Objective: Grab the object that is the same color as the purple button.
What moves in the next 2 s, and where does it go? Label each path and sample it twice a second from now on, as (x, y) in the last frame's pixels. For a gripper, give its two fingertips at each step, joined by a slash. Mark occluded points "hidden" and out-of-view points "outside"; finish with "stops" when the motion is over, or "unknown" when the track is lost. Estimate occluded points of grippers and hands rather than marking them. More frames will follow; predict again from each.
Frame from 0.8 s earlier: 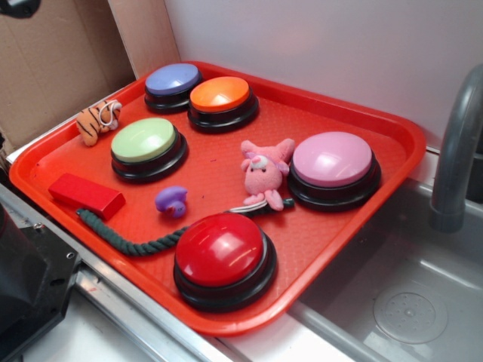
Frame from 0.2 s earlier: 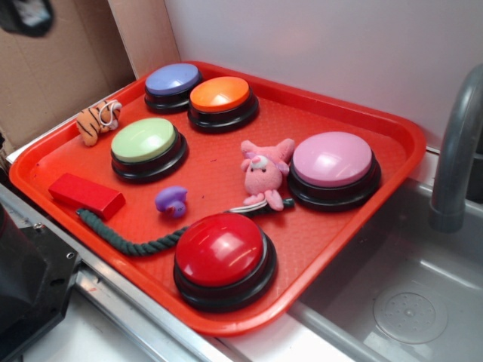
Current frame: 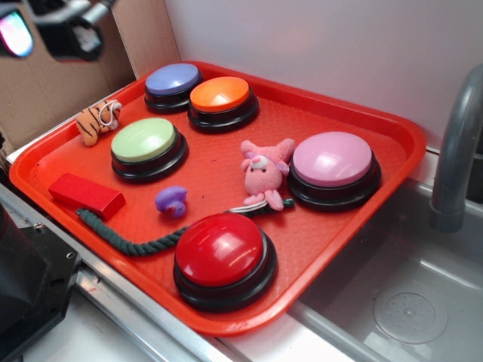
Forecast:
robot's right gripper: (33, 66)/(90, 66) (86, 150)/(150, 137) (123, 201)/(185, 189) (150, 225)/(209, 213) (168, 219)/(212, 209)

